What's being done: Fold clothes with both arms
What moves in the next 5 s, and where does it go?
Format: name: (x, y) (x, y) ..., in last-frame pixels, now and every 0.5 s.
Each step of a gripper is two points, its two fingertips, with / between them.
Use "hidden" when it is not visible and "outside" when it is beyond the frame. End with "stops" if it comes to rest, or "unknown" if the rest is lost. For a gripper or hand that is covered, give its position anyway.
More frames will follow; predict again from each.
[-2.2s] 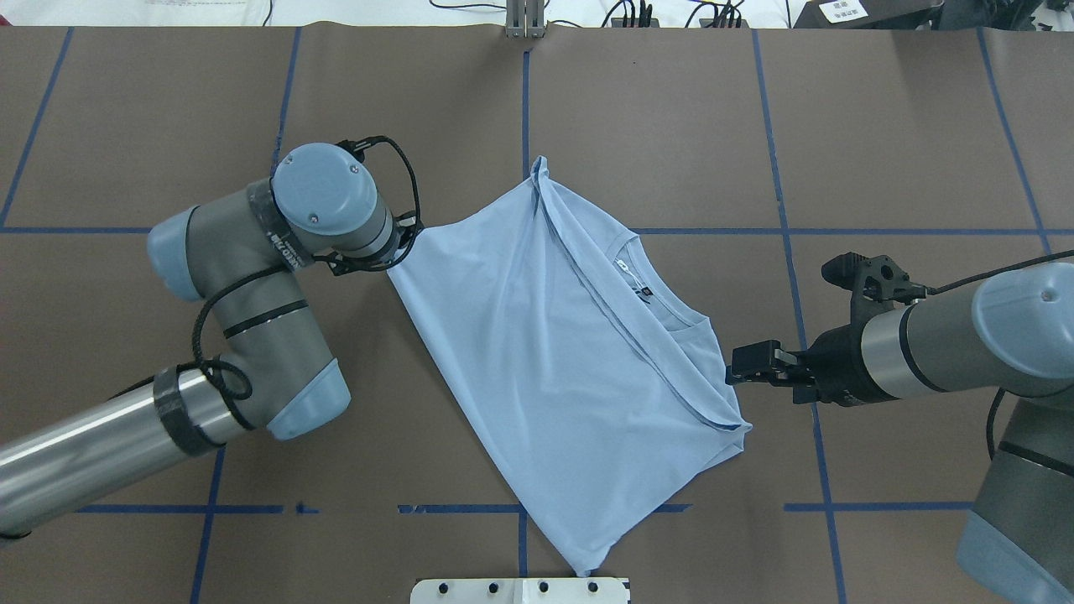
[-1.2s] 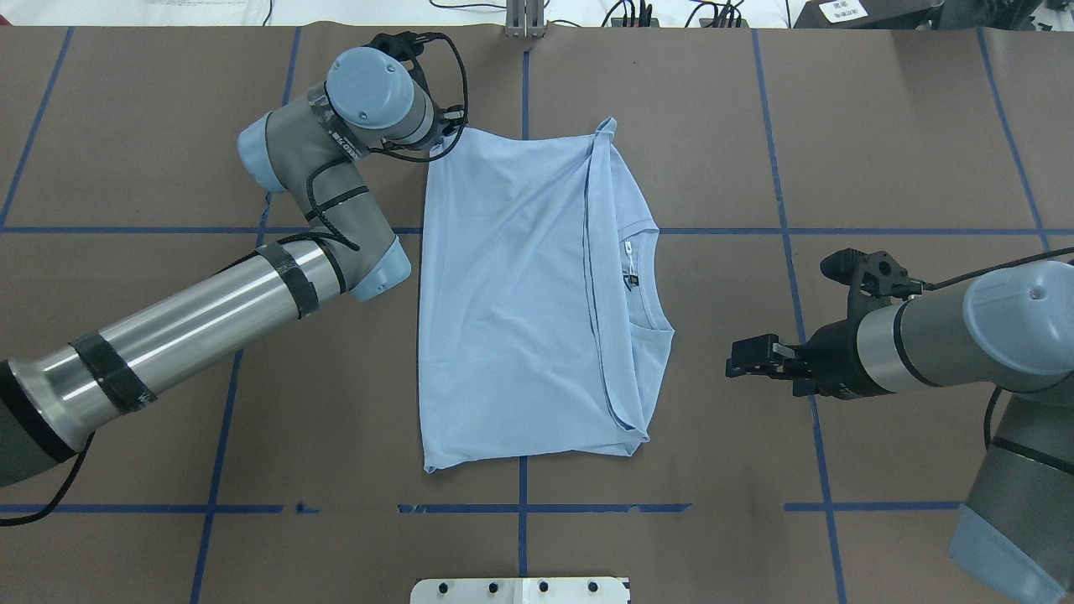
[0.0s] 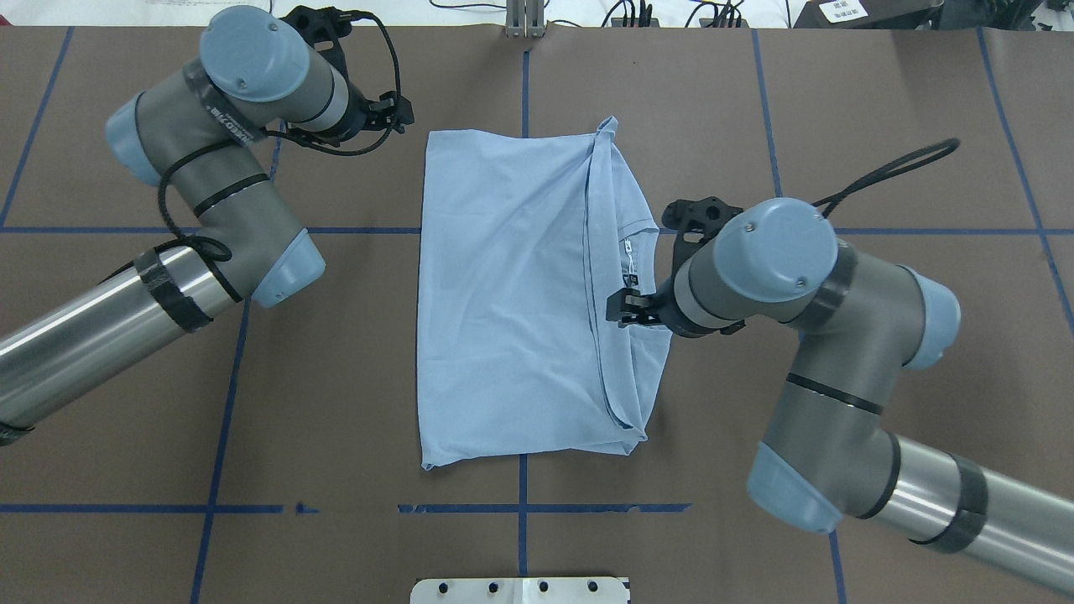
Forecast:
robot's left gripper: (341, 139)/(400, 127) (316, 148)/(380, 136) (310, 157)/(373, 146) stops
robot's right gripper: (626, 322)/(691, 330) (585, 356)/(648, 343) (559, 400)/(617, 370) (572, 413)/(622, 375) (587, 416)/(618, 391) (596, 408)/(609, 398) (596, 407)/(612, 394) (606, 408)/(621, 396) stops

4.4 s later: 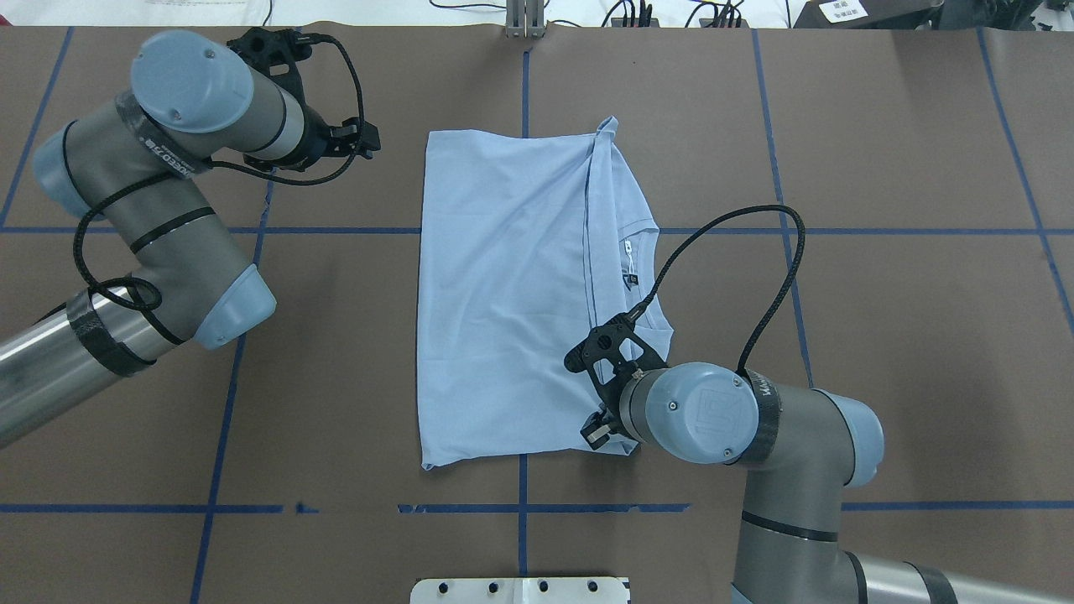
robot's right gripper: (604, 410)/(618, 398) (606, 414)/(619, 403) (610, 414)/(616, 409) (612, 409)/(613, 408) (652, 404)/(652, 404) (673, 407)/(673, 407) (658, 405)/(675, 393) (598, 392)/(646, 362) (601, 380)/(634, 360) (605, 385)/(627, 371) (606, 391)/(623, 380)

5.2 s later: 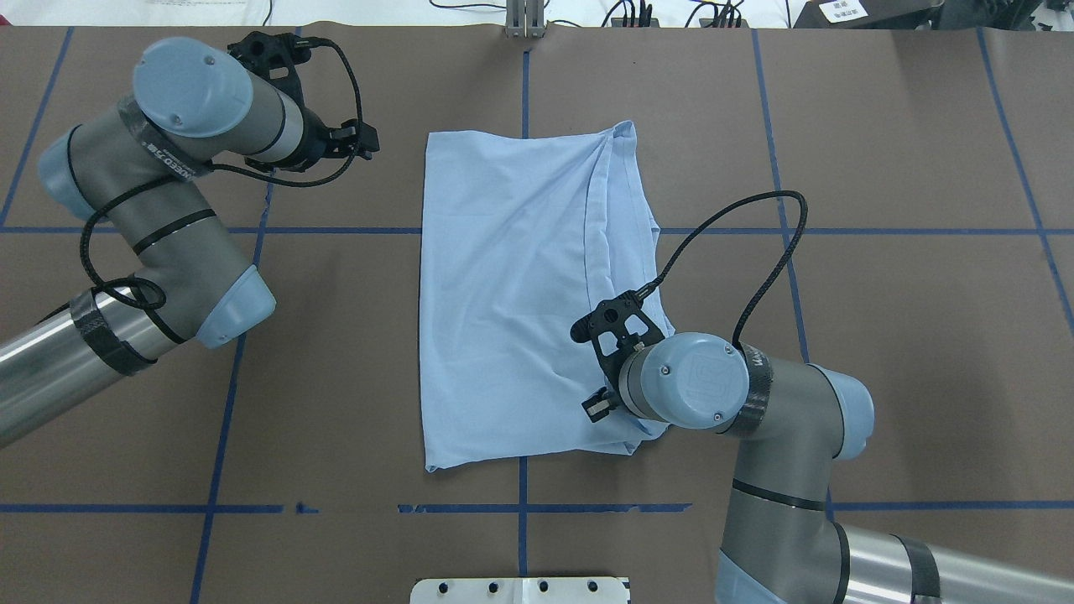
light blue T-shirt: (537, 295) (537, 295) (538, 296) (554, 304) (567, 310) stops
robot's left gripper: (305, 164)/(366, 153) (305, 163)/(367, 153) (306, 164)/(367, 153) (305, 163)/(366, 153) (306, 164)/(367, 153) (314, 164)/(374, 153) (359, 243)/(416, 218) (438, 415)/(493, 378) (448, 485)/(504, 448) (453, 497)/(503, 462) (462, 495)/(504, 465)
robot's right gripper: (611, 390)/(619, 385) (616, 389)/(616, 389) (641, 376)/(641, 376) (697, 394)/(697, 394) (700, 380)/(723, 371) (652, 328)/(713, 310) (627, 314)/(691, 306) stops

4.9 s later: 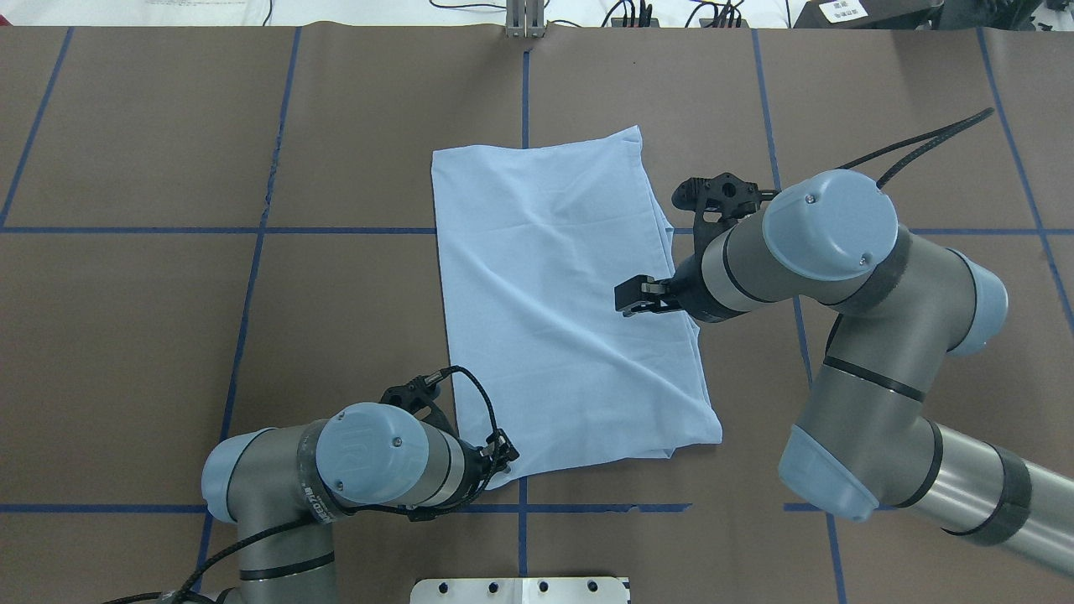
robot's left gripper: (460, 496)/(505, 464) (468, 492)/(503, 467) (489, 481)/(493, 478) (486, 475)/(488, 474) (474, 463)/(476, 462) stops
robot's right gripper: (626, 309)/(692, 312) (628, 310)/(693, 312) (630, 310)/(696, 312) (630, 316)/(696, 322) (602, 371)/(666, 389) (604, 418)/(666, 442) (627, 429)/(689, 453) (645, 434)/(706, 457) (652, 438)/(712, 460) (658, 439)/(698, 454) (665, 439)/(667, 440)

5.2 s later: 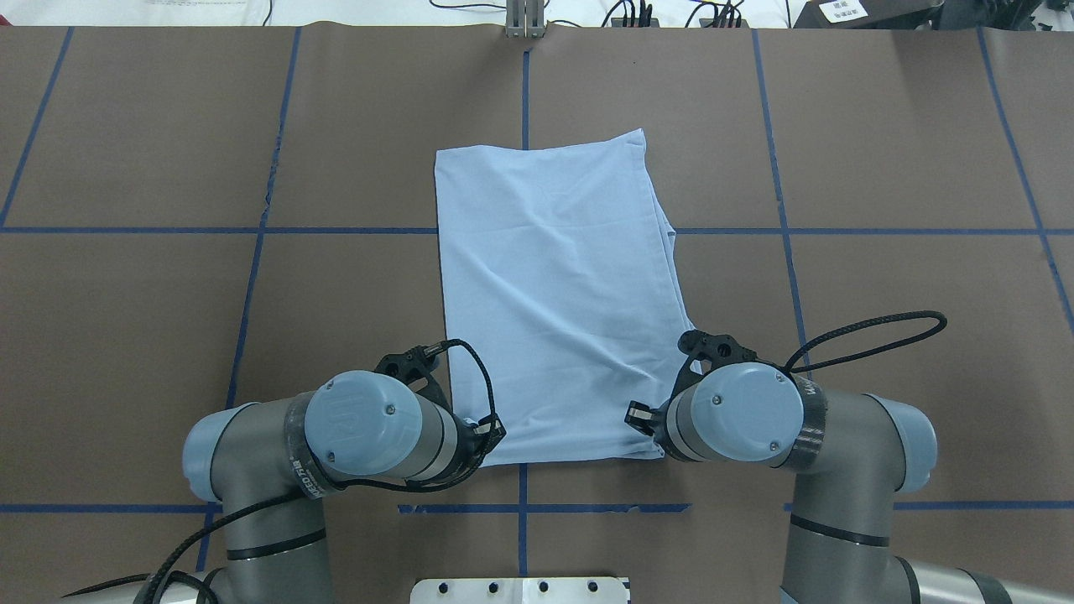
light blue T-shirt: (562, 309) (559, 309) (554, 341) (550, 371) (548, 358) (549, 333) (547, 318) (547, 302) (555, 284) stops
robot's left gripper: (474, 457)/(476, 456) (472, 457)/(474, 456) (458, 494)/(460, 493) (445, 559)/(448, 558) (448, 477)/(450, 476) (452, 353)/(454, 352) (447, 312)/(449, 311) (440, 243)/(442, 242) (406, 199)/(444, 176) (374, 197)/(428, 171) (331, 205)/(387, 182)
robot's right gripper: (660, 436)/(661, 436) (653, 435)/(655, 436) (640, 469)/(642, 470) (644, 510)/(646, 510) (638, 438)/(640, 439) (628, 341)/(630, 342) (622, 311)/(624, 311) (618, 242)/(619, 243) (623, 166)/(658, 182) (631, 151)/(686, 175) (610, 203)/(668, 221)

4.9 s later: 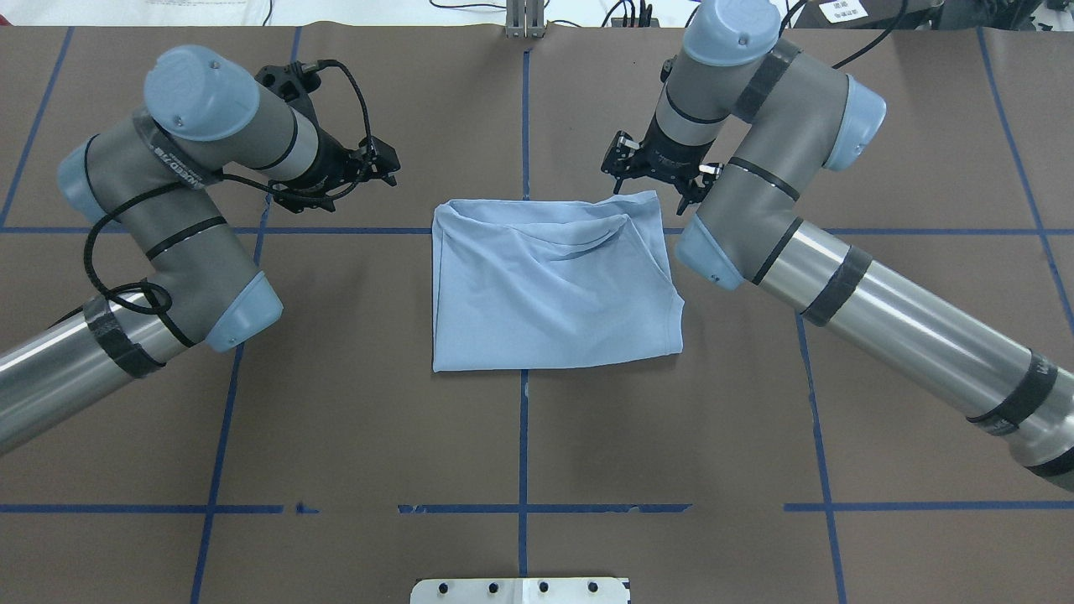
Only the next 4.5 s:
robot's left gripper: (335, 203)/(391, 181) (328, 203)/(385, 180) (329, 203)/(386, 178) (329, 205)/(386, 180) (305, 202)/(363, 181) (157, 162)/(221, 157) outside outside outside outside
robot's right gripper: (617, 193)/(675, 211) (599, 229)/(657, 242) (606, 211)/(664, 217) (641, 185)/(699, 185) (691, 139)/(750, 134) (842, 124)/(903, 115) (1055, 184)/outside outside outside outside

